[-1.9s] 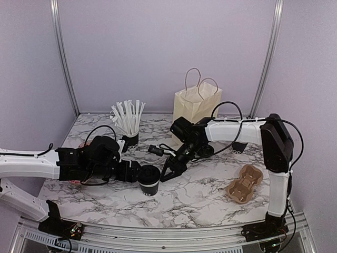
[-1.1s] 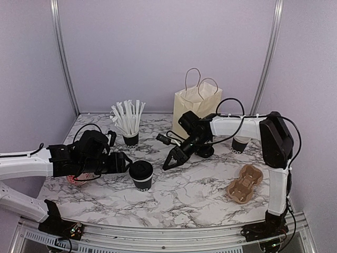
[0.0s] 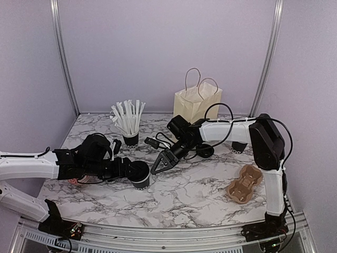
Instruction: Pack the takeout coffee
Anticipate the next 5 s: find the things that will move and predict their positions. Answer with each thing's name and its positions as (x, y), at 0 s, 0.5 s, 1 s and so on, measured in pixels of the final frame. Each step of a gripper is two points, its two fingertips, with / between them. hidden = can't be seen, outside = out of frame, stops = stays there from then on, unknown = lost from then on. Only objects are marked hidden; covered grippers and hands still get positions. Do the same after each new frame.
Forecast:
robot's left gripper: (126, 174)/(138, 170) (128, 172)/(140, 169) (128, 171)/(140, 167) (123, 171)/(137, 167) (125, 166)/(139, 164) (124, 169)/(136, 166) (125, 168)/(137, 165) (127, 169)/(139, 167) (129, 170)/(141, 167) stops
robot's right gripper: (152, 173)/(153, 173) (151, 171)/(152, 171) (152, 166)/(153, 166) (154, 166)/(156, 166) (154, 182)/(155, 181) (153, 167)/(154, 167) (154, 165)/(156, 164) (152, 167)/(153, 168) (151, 167)/(152, 167) stops

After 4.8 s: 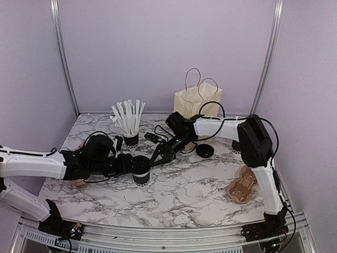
black lidded coffee cup: (141, 171) (139, 171) (138, 171) (136, 172) (134, 171) (138, 170) (156, 180) (175, 171) (186, 165) (184, 165) (180, 168)
robot's left gripper: (131, 170)/(141, 166) (131, 170)/(140, 166) (128, 172)/(136, 168) (126, 171)/(135, 167) (123, 174)/(136, 171) (125, 169)/(139, 167) (133, 170)/(145, 169) (131, 159)/(145, 166) (144, 159)/(155, 174) (145, 165)/(156, 180) (148, 169)/(156, 188)
robot's right gripper: (149, 165)/(150, 166) (149, 165)/(150, 166) (146, 166)/(148, 167) (145, 166)/(147, 165) (143, 167)/(145, 165) (145, 162)/(148, 161) (152, 164)/(153, 164) (174, 160)/(175, 153) (190, 168)/(194, 155) (186, 173)/(192, 160) (183, 177)/(186, 166)

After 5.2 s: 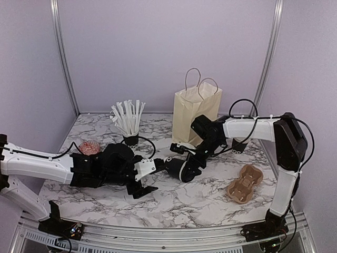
black lidded coffee cup: (179, 169) (179, 175) (181, 178) (182, 177) (184, 175) (187, 182) (196, 172) (192, 165) (193, 161) stops
robot's left gripper: (150, 167)/(157, 188) (161, 163)/(163, 186) (170, 166)/(169, 186) (172, 167)/(176, 185) (173, 173)/(182, 189) (174, 176)/(185, 190) (174, 178)/(186, 192) (184, 164)/(200, 178) (178, 167)/(193, 177) (172, 171)/(187, 180) (158, 169)/(174, 178)
robot's right gripper: (183, 178)/(185, 168) (184, 181)/(184, 175) (184, 184)/(183, 178) (188, 175)/(187, 170) (195, 163)/(192, 156) (195, 166)/(193, 157) (200, 168)/(201, 158) (205, 163)/(209, 155) (199, 161)/(203, 153) (196, 162)/(201, 151) (198, 172)/(204, 161)

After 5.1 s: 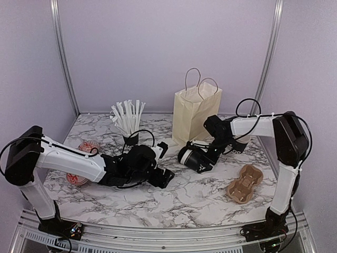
black lidded coffee cup: (194, 160) (188, 160) (175, 161) (167, 165) (160, 174) (157, 177) (155, 176) (156, 175) (154, 174) (155, 172) (154, 169)
robot's left gripper: (156, 167)/(173, 175) (149, 153)/(169, 164) (149, 147)/(167, 158) (153, 154)/(165, 161) (149, 162)/(157, 168) (145, 167)/(154, 175) (129, 170)/(144, 177) (133, 173)/(145, 175) (137, 173)/(144, 175) (131, 164)/(139, 168) (129, 164)/(144, 169)
robot's right gripper: (198, 172)/(203, 163) (194, 173)/(197, 165) (179, 178)/(178, 169) (173, 179)/(172, 169) (166, 182)/(165, 171) (163, 182)/(162, 171) (162, 184)/(162, 173) (161, 183)/(161, 173) (161, 185)/(161, 172) (172, 167)/(172, 153) (161, 183)/(163, 170)

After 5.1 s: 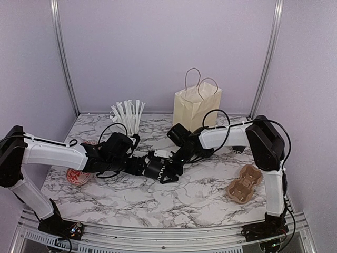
black lidded coffee cup: (154, 169) (155, 167) (156, 166) (154, 170) (153, 172) (156, 174) (159, 174) (165, 174) stops
robot's left gripper: (132, 162)/(146, 165) (141, 162)/(149, 164) (142, 160)/(147, 162) (137, 162)/(142, 165) (140, 167)/(144, 171) (148, 170)/(151, 176) (155, 176)/(158, 186) (157, 174)/(162, 186) (150, 154)/(165, 166) (148, 155)/(165, 159) (151, 164)/(166, 167)
robot's right gripper: (162, 182)/(164, 170) (162, 181)/(164, 170) (164, 180)/(166, 166) (167, 174)/(169, 161) (178, 164)/(181, 152) (178, 166)/(181, 154) (180, 170)/(184, 158) (181, 167)/(184, 155) (186, 163)/(189, 152) (184, 174)/(185, 173) (177, 168)/(178, 169)

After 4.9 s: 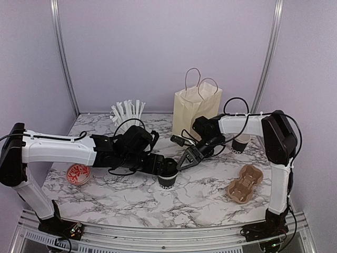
black lidded coffee cup: (167, 173) (167, 173) (167, 172) (166, 170) (164, 168) (161, 167) (156, 163) (155, 169) (156, 176) (157, 170) (158, 160)
robot's left gripper: (151, 164)/(166, 167) (153, 167)/(167, 167) (155, 168)/(167, 167) (155, 170)/(165, 168) (154, 167)/(164, 164) (153, 167)/(162, 164) (144, 165)/(153, 161) (141, 187)/(151, 186) (136, 192)/(148, 192) (136, 167)/(150, 184) (149, 153)/(153, 172)
robot's right gripper: (178, 169)/(178, 170) (177, 166)/(179, 166) (176, 172)/(178, 173) (176, 171)/(177, 172) (172, 169)/(174, 171) (171, 170)/(173, 171) (163, 163)/(166, 162) (166, 157)/(170, 155) (168, 160)/(172, 158) (169, 150)/(174, 146) (181, 142)/(185, 138)

